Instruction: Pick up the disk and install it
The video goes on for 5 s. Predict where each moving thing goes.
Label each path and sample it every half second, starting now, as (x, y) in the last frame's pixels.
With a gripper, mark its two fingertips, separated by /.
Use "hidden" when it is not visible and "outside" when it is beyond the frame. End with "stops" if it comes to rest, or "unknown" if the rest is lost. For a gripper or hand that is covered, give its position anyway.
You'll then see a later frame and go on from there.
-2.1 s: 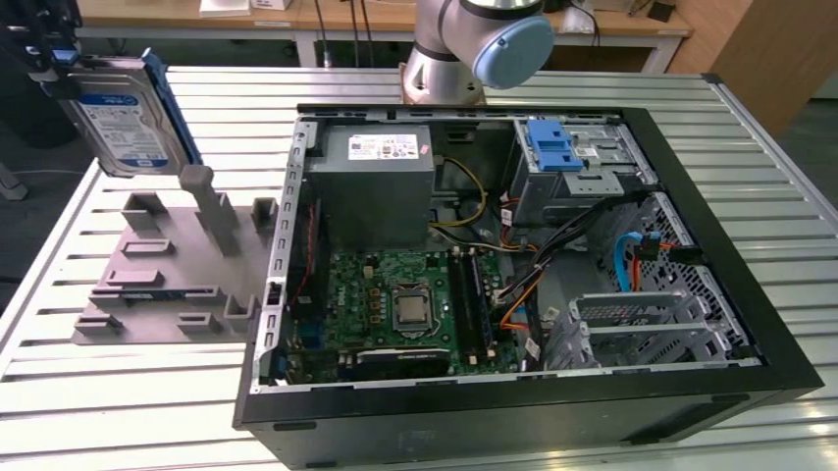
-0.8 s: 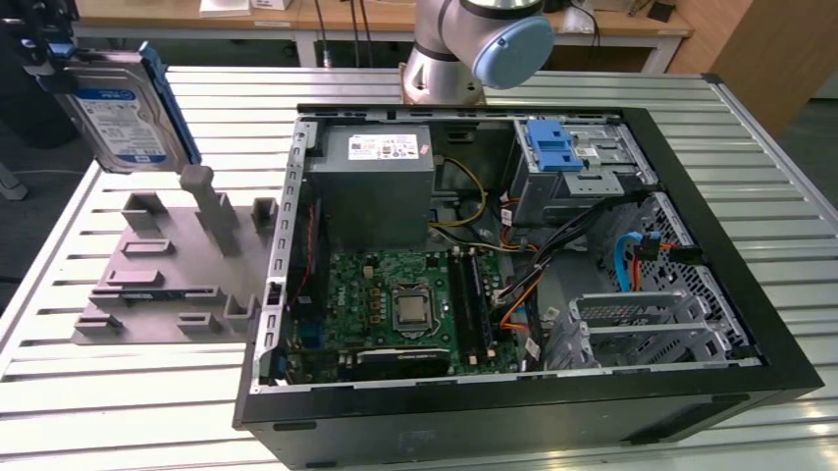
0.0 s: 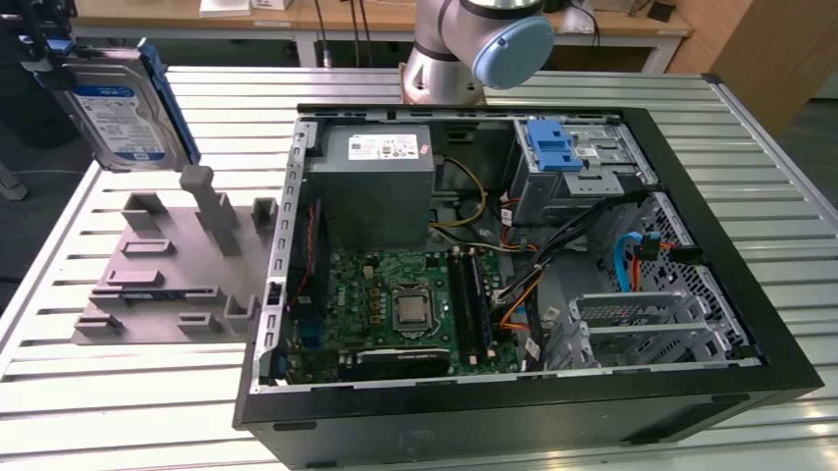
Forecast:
hard drive in blue caddy: (124, 109) (123, 107) (123, 105) (122, 102) (121, 100) (120, 98) (119, 96) (118, 94) stops
black robot gripper: (59, 86)/(68, 72) (58, 84)/(67, 69) (57, 81)/(66, 67) (55, 79)/(64, 64) (53, 76)/(63, 62) (52, 73)/(61, 59) (50, 71)/(60, 57) (49, 69)/(58, 55) (47, 67)/(57, 53) stops

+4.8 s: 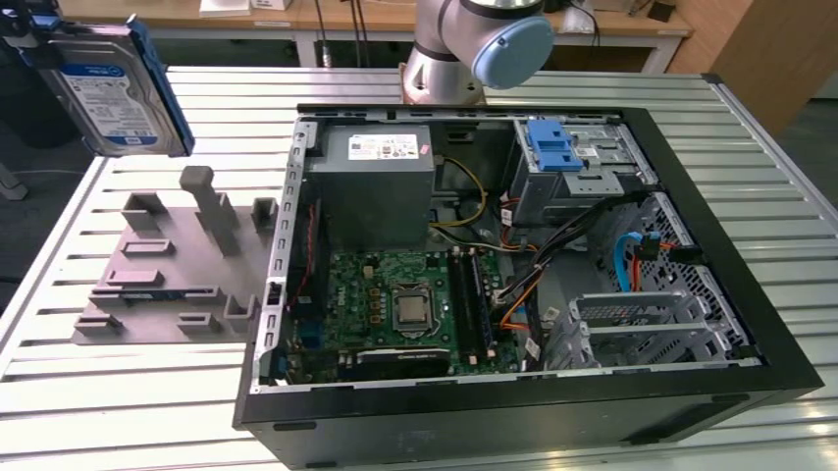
hard drive in blue caddy: (115, 89) (114, 87) (113, 85) (111, 82) (110, 80) (108, 76) (105, 71) (102, 67) stops
black robot gripper: (46, 64)/(55, 50) (44, 62)/(53, 47) (43, 59)/(52, 45) (42, 56)/(51, 42) (39, 53)/(48, 38) (36, 48)/(45, 33) (33, 42)/(42, 27) (29, 38)/(39, 23) stops

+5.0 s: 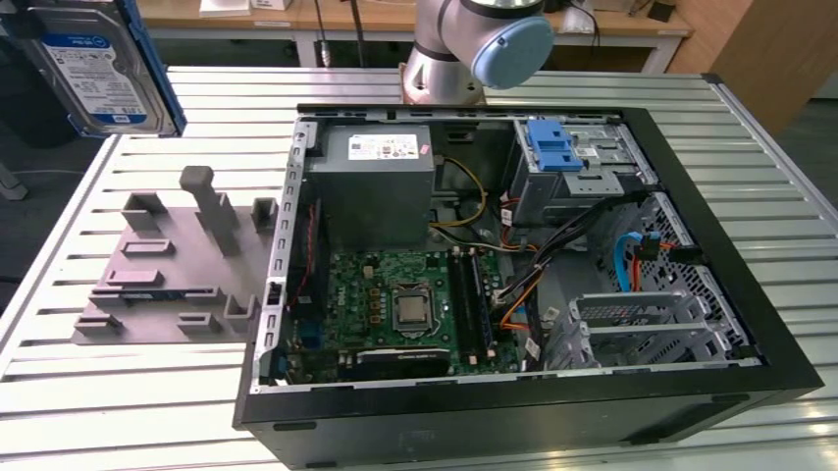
black robot gripper: (26, 34)/(35, 20) (29, 34)/(38, 20) (29, 33)/(38, 18) (26, 29)/(35, 15) (23, 25)/(32, 12) (20, 22)/(29, 9) (15, 22)/(25, 8) (8, 27)/(18, 13) (5, 34)/(14, 20) (6, 39)/(15, 25) (14, 41)/(24, 27)

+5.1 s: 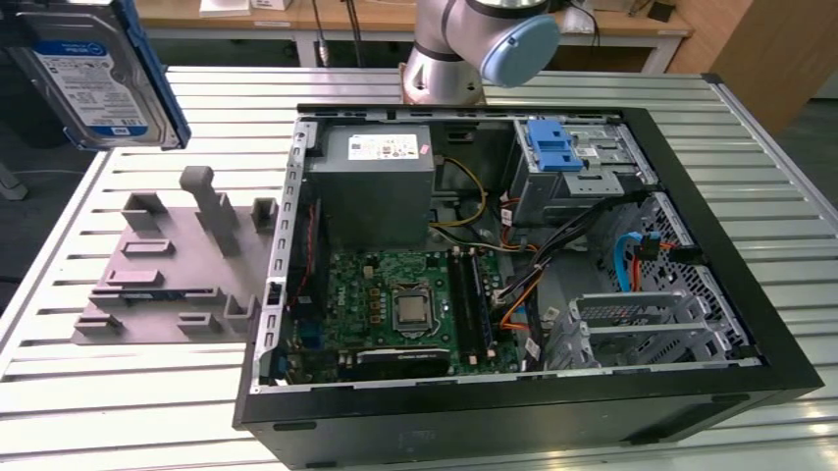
hard drive in blue caddy: (97, 71) (97, 71) (92, 61) (85, 48) (82, 51) (80, 54) (79, 57) (80, 60) (83, 62) (86, 63) (90, 64)
black robot gripper: (16, 42)/(26, 27) (17, 42)/(27, 27) (10, 30)/(19, 17) (1, 16)/(10, 3) (1, 18)/(8, 5) (0, 21)/(5, 7) (0, 25)/(4, 10) (0, 29)/(4, 14) (2, 30)/(7, 16) (3, 31)/(10, 17) (5, 33)/(14, 18)

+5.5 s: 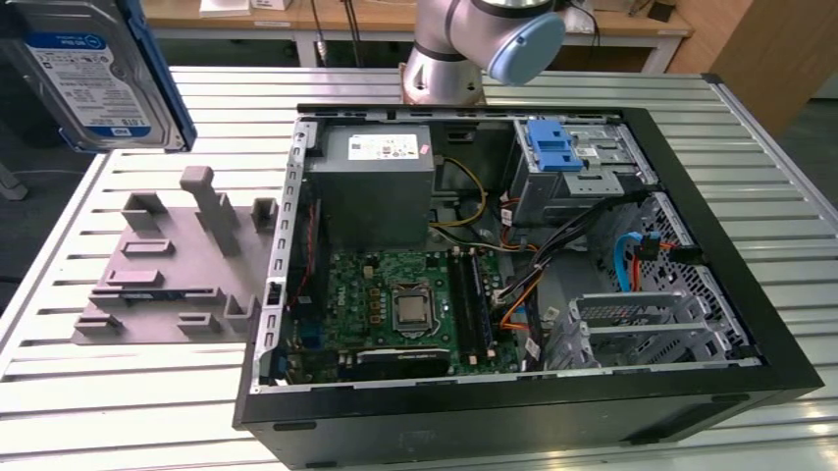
hard drive in blue caddy: (93, 65) (99, 66) (105, 67) (111, 68) (117, 69) (122, 70) (128, 71) (134, 71) (139, 71) (145, 71) (151, 72)
black robot gripper: (7, 34)/(17, 20) (14, 35)/(24, 21) (21, 36)/(31, 22) (28, 37)/(39, 22) (35, 38)/(46, 23) (43, 39)/(52, 24) (50, 39)/(59, 25) (56, 39)/(65, 25) (63, 40)/(72, 26) (69, 41)/(79, 26) (76, 41)/(85, 26)

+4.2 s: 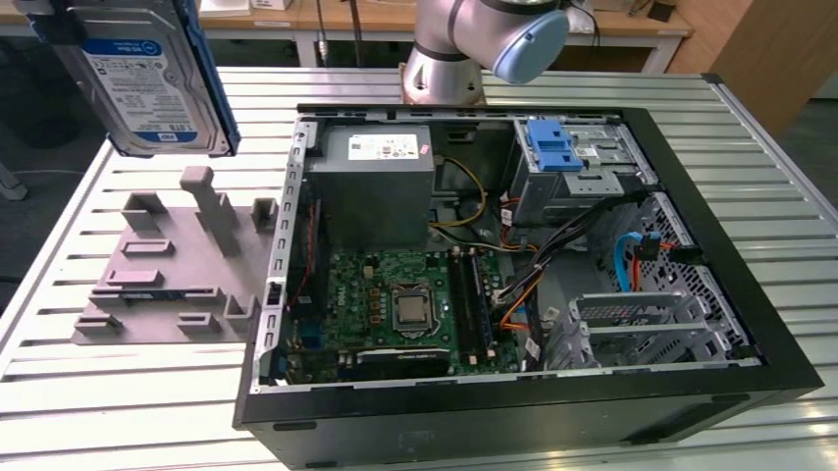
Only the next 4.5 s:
hard drive in blue caddy: (141, 71) (147, 71) (154, 72) (162, 72) (170, 72) (178, 72) (187, 72) (198, 72) (207, 72) (218, 72)
black robot gripper: (65, 41)/(75, 26) (72, 41)/(81, 26) (80, 41)/(89, 26) (89, 41)/(98, 27) (99, 42)/(107, 27) (108, 42)/(116, 27) (120, 42)/(127, 27) (132, 42)/(139, 27) (143, 42)/(149, 28) (156, 43)/(162, 28)

